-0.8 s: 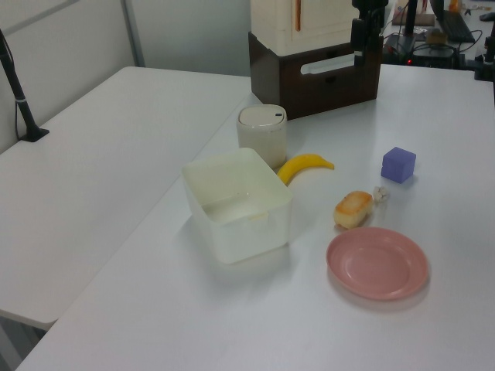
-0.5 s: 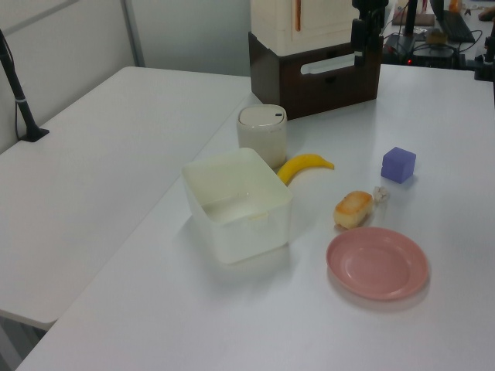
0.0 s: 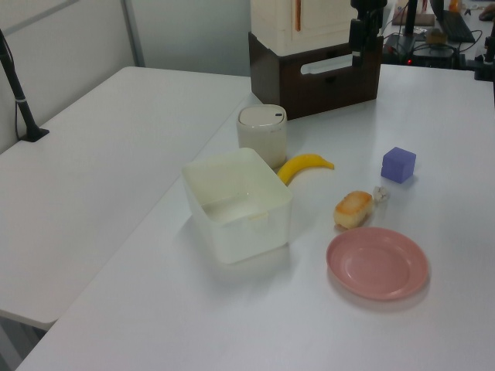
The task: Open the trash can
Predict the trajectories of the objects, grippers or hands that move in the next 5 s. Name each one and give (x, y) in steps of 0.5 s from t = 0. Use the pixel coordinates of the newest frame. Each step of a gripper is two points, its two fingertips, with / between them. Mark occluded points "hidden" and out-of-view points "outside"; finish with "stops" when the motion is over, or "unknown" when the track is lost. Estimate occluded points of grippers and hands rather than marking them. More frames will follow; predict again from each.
gripper: (369, 52)/(357, 66) (369, 52)/(357, 66) (369, 53)/(357, 67) (370, 56)/(359, 71) (347, 76)/(342, 84) (303, 90)/(303, 90) (285, 91)/(285, 92) (281, 100)/(280, 101) (282, 110)/(281, 111) (281, 107)/(280, 108) (292, 60)/(292, 61)

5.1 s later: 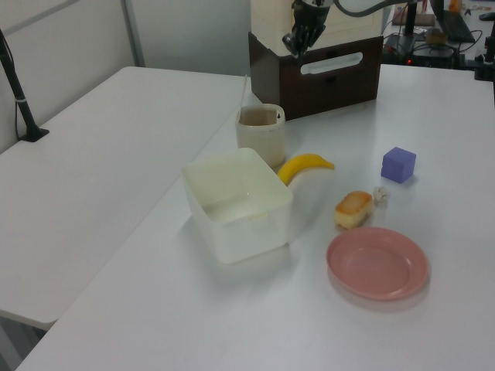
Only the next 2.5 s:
gripper: (296, 63)/(295, 63) (325, 74)/(324, 74) (358, 66)/(356, 67) (365, 56)/(352, 68) (368, 51)/(356, 64) (369, 52)/(357, 65)

